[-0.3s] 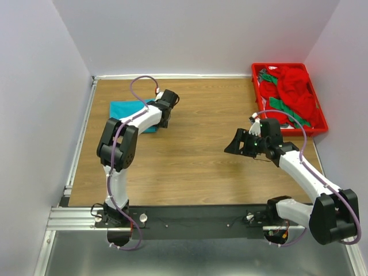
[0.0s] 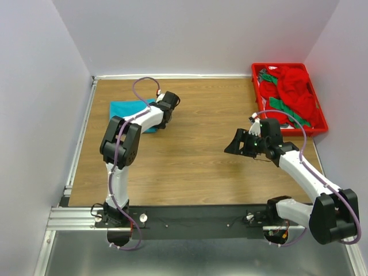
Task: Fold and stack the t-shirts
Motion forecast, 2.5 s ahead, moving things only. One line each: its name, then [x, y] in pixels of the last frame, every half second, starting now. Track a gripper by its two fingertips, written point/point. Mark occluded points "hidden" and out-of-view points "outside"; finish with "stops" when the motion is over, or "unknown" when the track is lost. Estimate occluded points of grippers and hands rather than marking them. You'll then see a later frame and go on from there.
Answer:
folded teal t-shirt: [134, 116] [117, 112] [108, 109] stops
robot's left gripper: [147, 125]/[154, 126] [128, 119]/[128, 119] [121, 118]/[130, 120] [111, 106]/[131, 102] [60, 134]/[82, 125] [54, 143]/[73, 132]
robot's right gripper: [225, 150]/[237, 152] [225, 150]/[236, 152] [226, 144]/[238, 147] [263, 115]/[284, 119] [290, 125]/[313, 130] [294, 126]/[317, 132]

